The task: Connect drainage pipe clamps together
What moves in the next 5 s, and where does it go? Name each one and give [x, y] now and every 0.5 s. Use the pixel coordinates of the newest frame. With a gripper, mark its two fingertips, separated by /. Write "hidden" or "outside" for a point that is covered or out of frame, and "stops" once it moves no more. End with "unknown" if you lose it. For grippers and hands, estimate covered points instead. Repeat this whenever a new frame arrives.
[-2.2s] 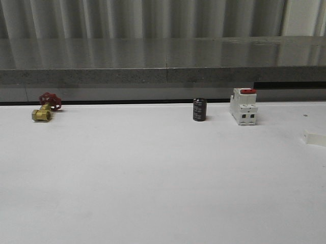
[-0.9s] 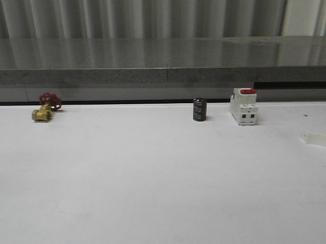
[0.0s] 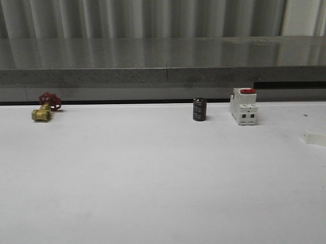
white half-ring pipe clamp: hidden hidden hidden hidden [24, 132] [71, 153] [74, 157] stops
robot's left gripper: outside outside outside outside outside/[5, 133] [50, 155]/[59, 154] [49, 129]/[68, 126] outside outside outside outside

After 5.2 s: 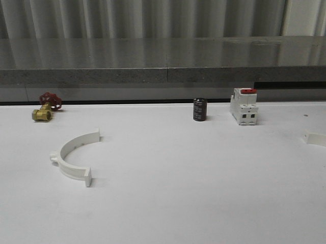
white half-ring pipe clamp: [316, 138] [316, 138] [316, 138] [316, 138] [312, 122] [299, 105] [212, 124] [139, 142] [130, 147] [123, 152] [117, 157]
robot's right gripper: outside outside outside outside outside [323, 106]/outside [224, 123]/[237, 124] [151, 139]/[162, 140] [132, 147]/[143, 148] [131, 150]/[142, 151] [120, 144]/[146, 145]

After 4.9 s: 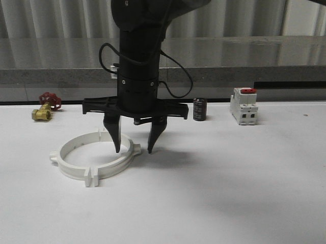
robot's right gripper: [120, 149]/[146, 151] [144, 107]/[148, 107] [205, 64]/[205, 64] outside outside outside outside outside outside stops

